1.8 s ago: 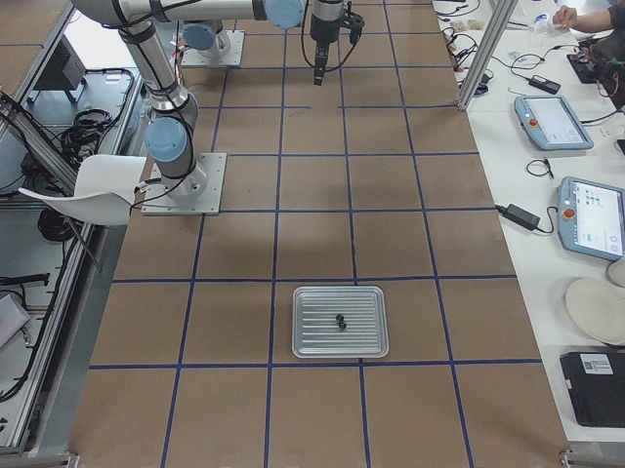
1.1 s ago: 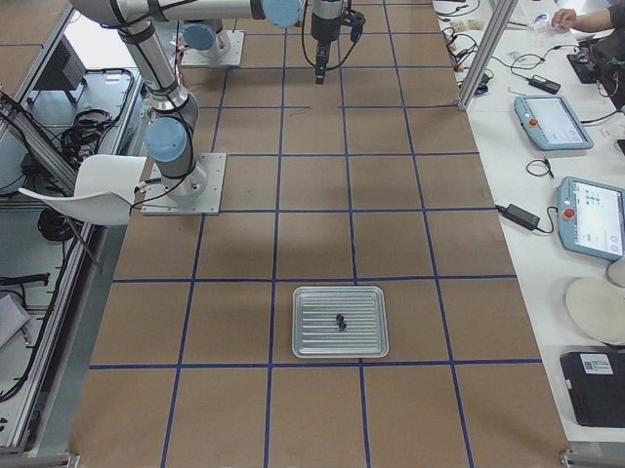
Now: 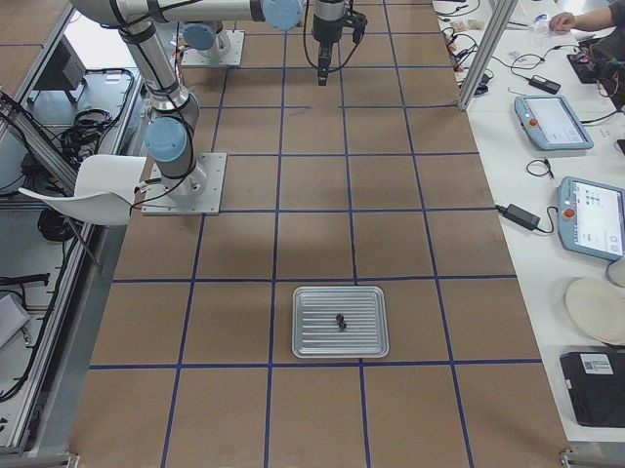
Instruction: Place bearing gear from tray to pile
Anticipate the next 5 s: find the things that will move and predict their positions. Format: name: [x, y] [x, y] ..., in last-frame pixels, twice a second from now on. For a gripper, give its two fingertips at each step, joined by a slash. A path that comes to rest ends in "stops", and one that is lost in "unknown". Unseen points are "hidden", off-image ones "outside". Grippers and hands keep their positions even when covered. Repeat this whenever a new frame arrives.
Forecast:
robot's right gripper: [325, 66]/[322, 85] [328, 80]/[328, 101] [326, 107]/[333, 129] [313, 163]/[329, 188] [319, 224]/[346, 244] [321, 268]/[352, 284] [326, 291]/[359, 298] [329, 309]/[360, 311] [329, 313]/[357, 313] [328, 315]/[356, 315] [327, 317]/[351, 317]

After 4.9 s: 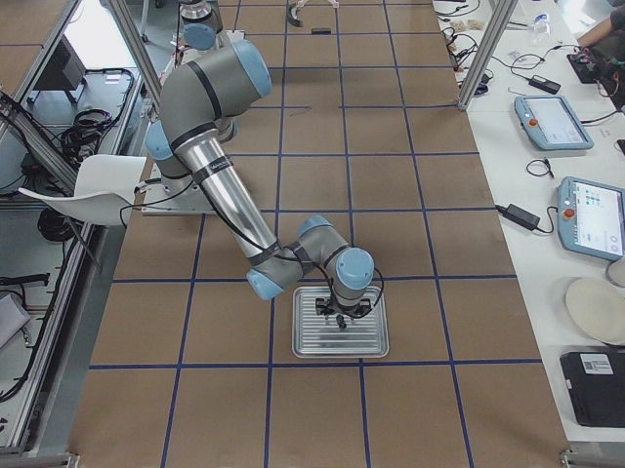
small black bearing gear: [339, 318] [336, 319] [335, 316] [351, 273] [366, 227] [375, 168] [358, 137] [341, 107] [331, 96] [326, 98] [320, 100]
robot's right gripper: [327, 316]/[352, 317] [331, 319]/[344, 319] [331, 317]/[339, 318] [345, 287]/[353, 288] [364, 226]/[371, 229] [373, 163]/[378, 167] [357, 117]/[361, 121] [337, 95]/[339, 99] [326, 94]/[327, 98] [318, 96]/[319, 101] [327, 87]/[332, 102]

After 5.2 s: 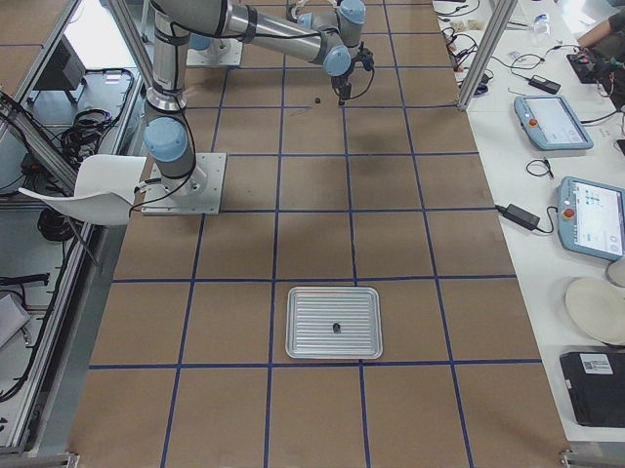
small black bearing gear: [317, 100] hidden hidden hidden [319, 96] [327, 69] [335, 42] [337, 25] [331, 19] [325, 13] [322, 15]
robot's left gripper: outside/[340, 6] [329, 43]/[330, 56] [320, 83]/[321, 96] [317, 94]/[318, 107] [318, 100]/[318, 105] [328, 84]/[329, 89] [343, 46]/[344, 50] [332, 18]/[332, 22] [323, 13]/[323, 16] [324, 8]/[323, 16] outside/[326, 6]
robot's right gripper: [334, 89]/[340, 105] [345, 113]/[352, 133] [341, 158]/[353, 182] [326, 205]/[343, 230] [322, 266]/[344, 290] [321, 301]/[343, 325] [331, 311]/[354, 334] [331, 314]/[351, 333] [327, 320]/[343, 336] [331, 321]/[343, 333] [331, 325]/[337, 332]

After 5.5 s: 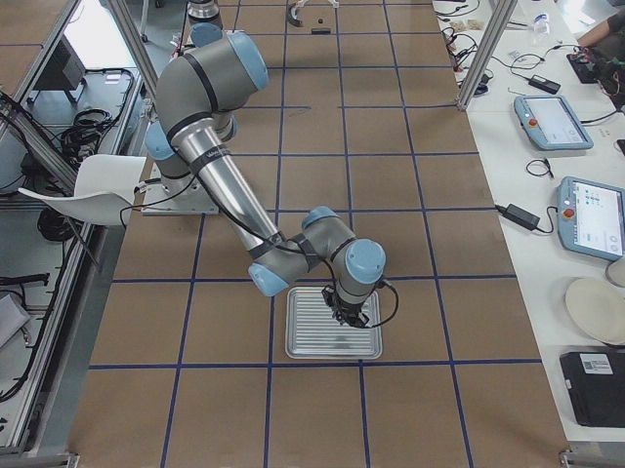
small black bearing gear: [341, 322] [366, 244] [367, 172] [353, 142] [338, 120] [323, 101] [322, 102] [322, 102] [322, 102] [322, 102] hidden
robot's left gripper: outside outside outside outside outside outside outside outside [332, 23]/[333, 37] [324, 72]/[325, 87] [321, 91]/[322, 105]
robot's right gripper: [337, 316]/[343, 322] [361, 241]/[367, 246] [366, 166]/[369, 171] [346, 115]/[347, 120] [328, 99]/[328, 103] [322, 98]/[322, 103] [322, 95]/[322, 103] [334, 89]/[334, 107] [335, 98]/[334, 118] [329, 88]/[326, 108] [327, 84]/[324, 104]

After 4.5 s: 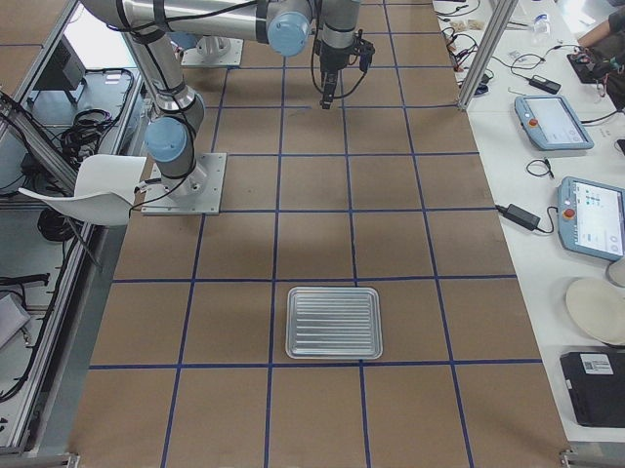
robot's left gripper: [324, 72]/[325, 87] [321, 91]/[322, 105] [322, 97]/[323, 108] [321, 103]/[322, 107] [328, 93]/[328, 97] [333, 63]/[334, 67] [334, 29]/[336, 32] [325, 13]/[325, 16] [322, 9]/[322, 12] [317, 14]/[317, 17] [318, 9]/[318, 12]
robot's right gripper: [329, 88]/[326, 108] [327, 84]/[324, 103] [326, 79]/[323, 99] [325, 75]/[323, 94] [321, 75]/[319, 94] stops

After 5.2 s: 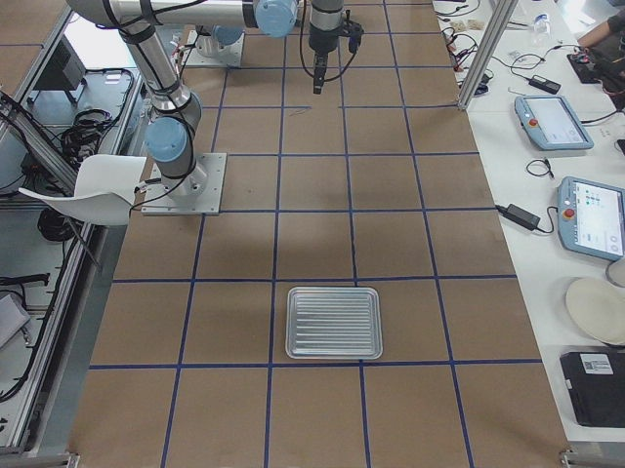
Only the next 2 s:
robot's left gripper: [318, 10]/[318, 13] [320, 9]/[320, 15] outside/[329, 1] outside outside

